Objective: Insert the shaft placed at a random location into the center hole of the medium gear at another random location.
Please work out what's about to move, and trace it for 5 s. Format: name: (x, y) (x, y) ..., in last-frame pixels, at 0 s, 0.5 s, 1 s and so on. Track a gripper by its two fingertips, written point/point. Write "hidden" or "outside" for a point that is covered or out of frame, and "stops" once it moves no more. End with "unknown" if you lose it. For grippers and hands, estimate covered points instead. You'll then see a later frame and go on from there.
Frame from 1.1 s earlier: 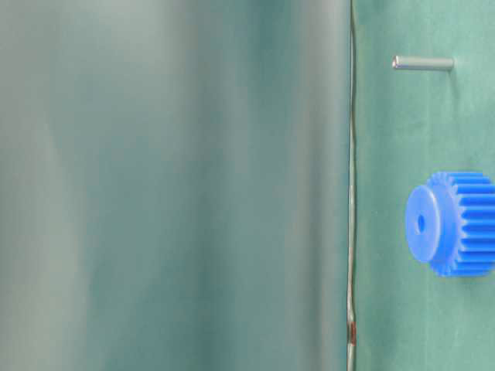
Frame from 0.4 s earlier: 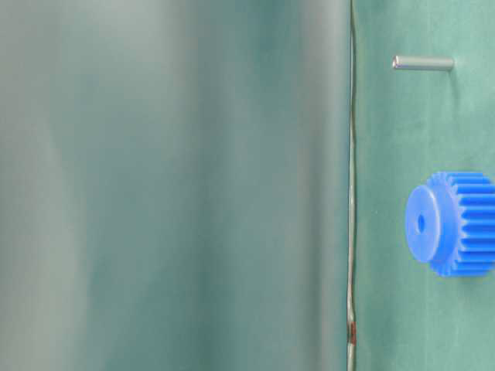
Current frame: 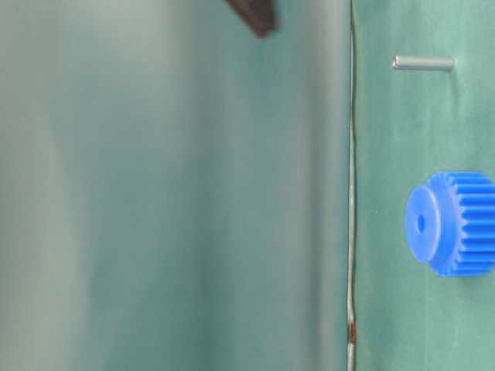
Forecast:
silver metal shaft: (423, 63) (423, 63) (423, 63) (389, 65) (354, 67) (334, 84) (336, 125) (340, 209) (358, 228) (380, 229) (367, 231)
black robot gripper: (263, 36)/(273, 29) (379, 70)/(359, 64) (411, 73)/(388, 65) (373, 74)/(359, 67) (335, 74)/(329, 68) (312, 91)/(311, 86) (314, 132)/(313, 127) (316, 216)/(314, 210) (334, 236)/(332, 230) (355, 239)/(353, 232) (343, 241)/(341, 235)

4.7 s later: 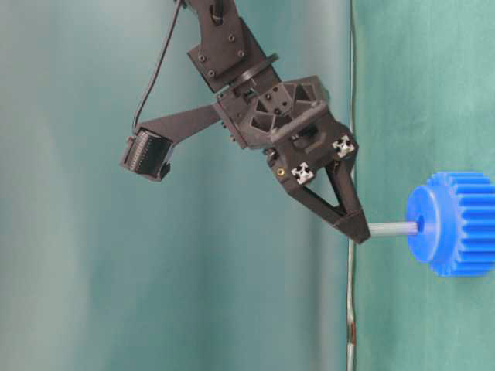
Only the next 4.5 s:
silver metal shaft: (388, 230) (353, 233) (372, 229) (392, 226) (411, 225) (425, 225) (435, 225) stops
black robot gripper: (364, 240)/(362, 233) (329, 242)/(327, 236) (349, 239)/(347, 233) (370, 237)/(368, 230) (390, 237)/(387, 230) (405, 236)/(402, 229) (416, 236)/(413, 229) (431, 244)/(409, 232) (354, 243)/(334, 230) (297, 221)/(281, 211)

